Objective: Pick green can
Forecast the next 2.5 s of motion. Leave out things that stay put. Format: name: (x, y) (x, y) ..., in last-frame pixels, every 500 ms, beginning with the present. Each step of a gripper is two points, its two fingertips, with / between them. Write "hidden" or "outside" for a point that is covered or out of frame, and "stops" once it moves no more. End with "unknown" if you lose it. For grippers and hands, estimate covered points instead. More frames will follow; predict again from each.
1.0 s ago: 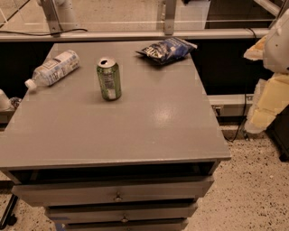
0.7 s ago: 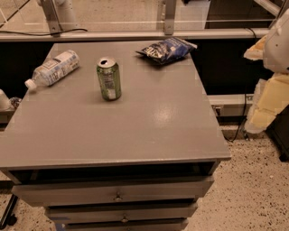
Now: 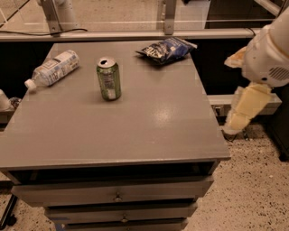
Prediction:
robot gripper: (228, 131)/(226, 63) (178, 120)/(180, 61) (136, 107)/(143, 55) (118, 95)/(131, 49) (109, 87)/(122, 56) (104, 82)/(115, 66)

